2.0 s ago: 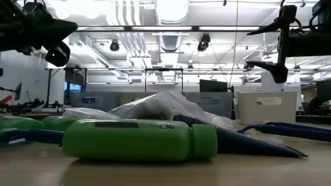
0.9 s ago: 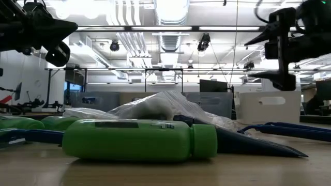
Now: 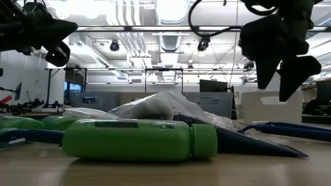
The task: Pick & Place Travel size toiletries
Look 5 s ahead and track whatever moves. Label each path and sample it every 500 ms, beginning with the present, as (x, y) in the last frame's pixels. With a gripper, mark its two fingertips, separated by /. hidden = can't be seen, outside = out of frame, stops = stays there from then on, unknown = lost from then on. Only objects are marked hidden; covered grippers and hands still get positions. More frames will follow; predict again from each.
blue disposable razor: (299, 127) (299, 127) (297, 128) (259, 94) (221, 67) (202, 71) hidden hidden hidden hidden hidden
robot's right gripper: (261, 91)/(282, 102) (265, 126)/(285, 126) (278, 137)/(287, 136) (259, 110)/(260, 110) (210, 54)/(210, 55) (197, 77)/(199, 78) (190, 94)/(195, 96) (180, 75)/(189, 78) (177, 71)/(184, 74) (206, 65)/(210, 70) (238, 52)/(240, 67)

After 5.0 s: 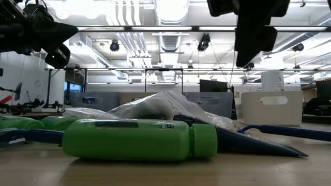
blue disposable razor: (290, 132) (290, 132) (290, 132) (290, 132) (290, 132) (290, 132) (289, 132) (289, 132) (288, 132) (272, 120) (214, 76)
robot's right gripper: (238, 53)/(240, 67) (252, 74)/(242, 90) (267, 110)/(258, 112) (260, 133)/(252, 130) (248, 142)/(244, 138) (255, 143)/(249, 139) (265, 147)/(256, 139) (266, 144)/(260, 139) (271, 143)/(270, 143) (253, 131)/(254, 131) (204, 71)/(205, 71)

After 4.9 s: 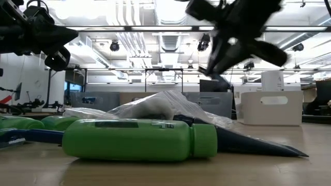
blue disposable razor: (215, 78) (211, 70) (208, 76) (206, 92) (205, 95) hidden hidden hidden hidden hidden hidden
robot's right gripper: (207, 77)/(208, 78) (204, 59)/(204, 59) (203, 78)/(205, 79) (202, 89)/(204, 89) (205, 93)/(210, 94) (199, 92)/(212, 93) (195, 91)/(211, 94) (191, 86)/(207, 91) (188, 63)/(199, 77) (195, 44)/(208, 65) (228, 90)/(232, 111)

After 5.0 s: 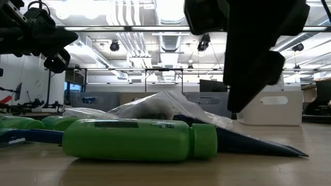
dark blue tube: (234, 138) (223, 136) (218, 134) (218, 134) (216, 134) (215, 134) (233, 131) (263, 108) (256, 81) (262, 49) (269, 45)
green bottle: (139, 140) (139, 140) (137, 140) (125, 140) (118, 142) stops
clear bag of cotton balls: (158, 110) (157, 107) (157, 107) (146, 111) (146, 112) stops
robot's right gripper: (228, 90)/(232, 111) (237, 143)/(226, 138) (231, 131)/(220, 125) (204, 147)/(196, 134) (190, 145)/(188, 137) (195, 148)/(193, 142) (216, 147)/(216, 146) (240, 117)/(243, 117) (248, 94)/(253, 95) (250, 52)/(255, 53) (261, 47)/(265, 48)

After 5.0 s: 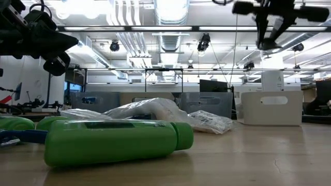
dark blue tube: (269, 45) (270, 80) hidden hidden hidden hidden hidden hidden hidden hidden hidden
robot's left gripper: (75, 48)/(74, 47) (75, 49)/(74, 48) (75, 49)/(74, 47) (75, 49)/(74, 48) (75, 49)/(74, 48) (75, 51)/(74, 49) (75, 50)/(74, 49) (75, 45)/(75, 44) (77, 31)/(76, 29) (27, 65)/(25, 63) (28, 98)/(27, 98)
robot's right gripper: (261, 47)/(265, 48) (264, 83)/(268, 83) (262, 98)/(272, 98) (235, 81)/(250, 83) (197, 59)/(209, 70) (146, 37)/(159, 57) (133, 35)/(147, 60) (134, 30)/(150, 59) (138, 31)/(152, 57) (151, 47)/(163, 69) (166, 64)/(179, 82)

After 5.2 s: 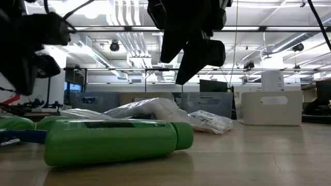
green bottle: (7, 128) (7, 128) (7, 128) (7, 128) (24, 115) (56, 66) (88, 49) hidden hidden hidden hidden
robot's left gripper: (32, 91)/(31, 90) (45, 78)/(16, 71) (30, 109)/outside (24, 134)/outside (17, 128)/outside (68, 66)/(71, 57) (87, 62)/(95, 55) (98, 82)/(105, 77) (100, 96)/(112, 90) (103, 82)/(113, 72) (95, 62)/(98, 45)
robot's right gripper: (167, 64)/(180, 83) (166, 62)/(180, 84) (168, 62)/(184, 86) (168, 40)/(185, 68) (176, 13)/(188, 42) outside outside outside/(198, 3) outside/(199, 6) outside/(199, 7) outside/(198, 7)

